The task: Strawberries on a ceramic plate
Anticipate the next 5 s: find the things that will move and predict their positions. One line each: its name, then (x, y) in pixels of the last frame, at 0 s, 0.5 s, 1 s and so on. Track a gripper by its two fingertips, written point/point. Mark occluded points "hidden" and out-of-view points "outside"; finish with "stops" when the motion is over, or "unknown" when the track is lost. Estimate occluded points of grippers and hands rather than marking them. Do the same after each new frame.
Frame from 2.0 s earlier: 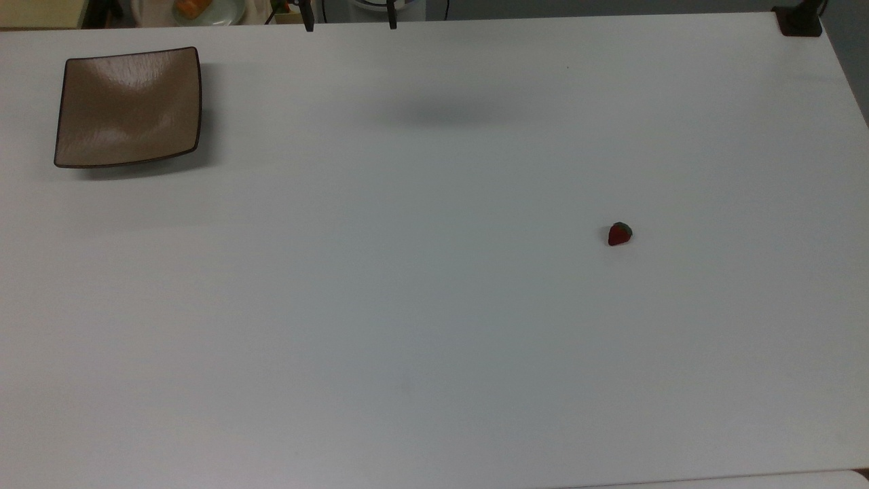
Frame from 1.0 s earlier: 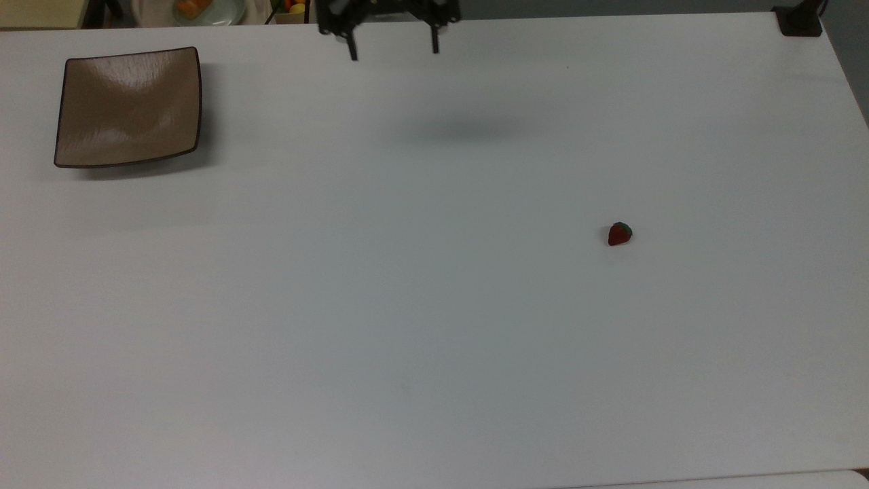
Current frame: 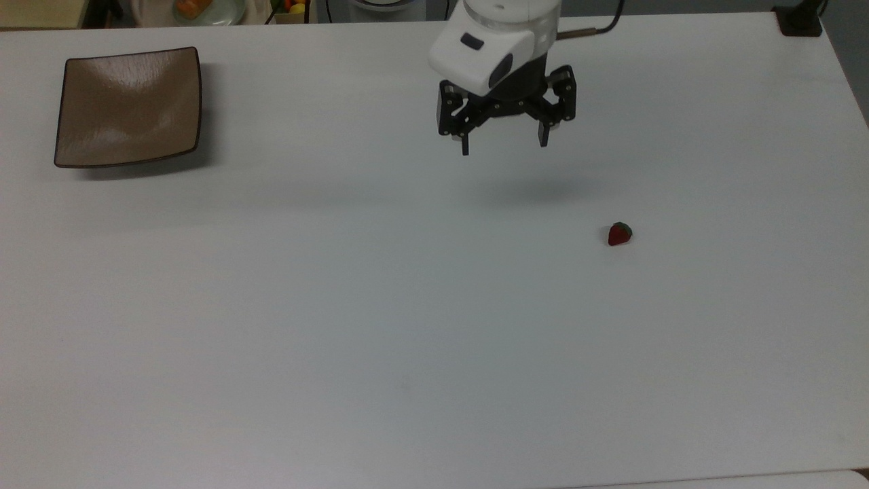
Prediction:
gripper: (467, 149)/(538, 141) (504, 180)/(571, 173) (546, 201)/(609, 192) (571, 224)/(631, 213) (589, 233)/(647, 220) (587, 235)/(641, 222) (590, 235)/(636, 223) (592, 233)/(633, 221) (593, 235)/(629, 223) (598, 237)/(625, 227) (603, 236)/(619, 229)

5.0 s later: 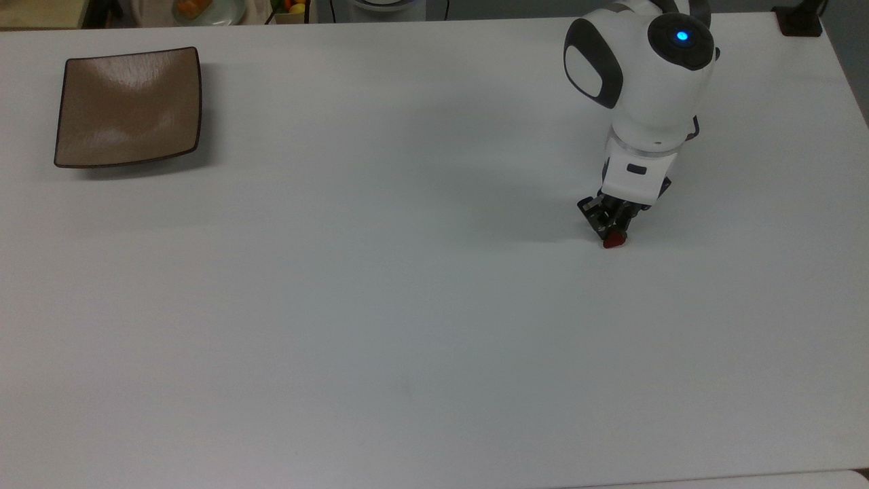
red strawberry: (615, 236) (615, 237) (615, 239) (563, 247) (469, 211) (353, 182) (245, 162) (206, 134) (203, 121) (157, 93) (142, 101)
gripper: (603, 236)/(619, 229) (604, 236)/(620, 230) (604, 237)/(621, 230) (551, 245)/(571, 240) (461, 210)/(483, 206) (336, 174)/(359, 171) (231, 156)/(254, 155) (189, 126)/(210, 126) (195, 117)/(214, 118) (146, 88)/(165, 87) (127, 91)/(146, 90)

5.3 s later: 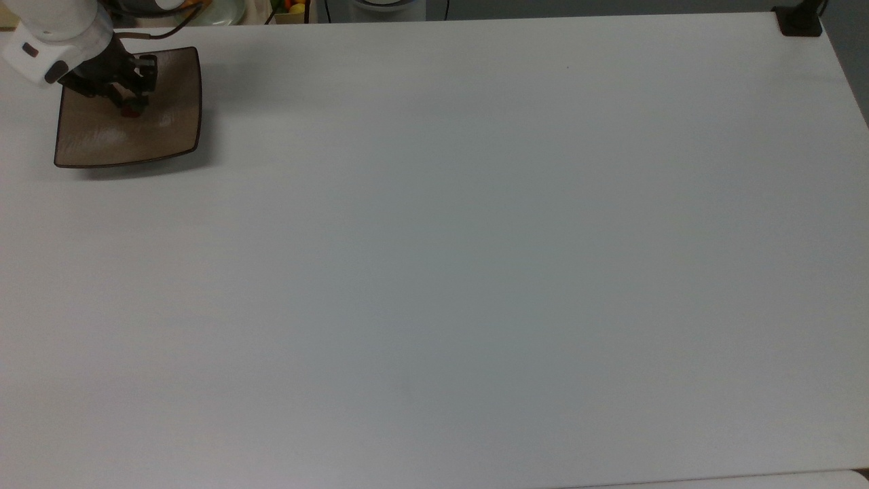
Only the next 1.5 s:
gripper: (120, 102)/(144, 100) (114, 104)/(172, 98) (151, 66)/(216, 49) (230, 30)/(302, 25)

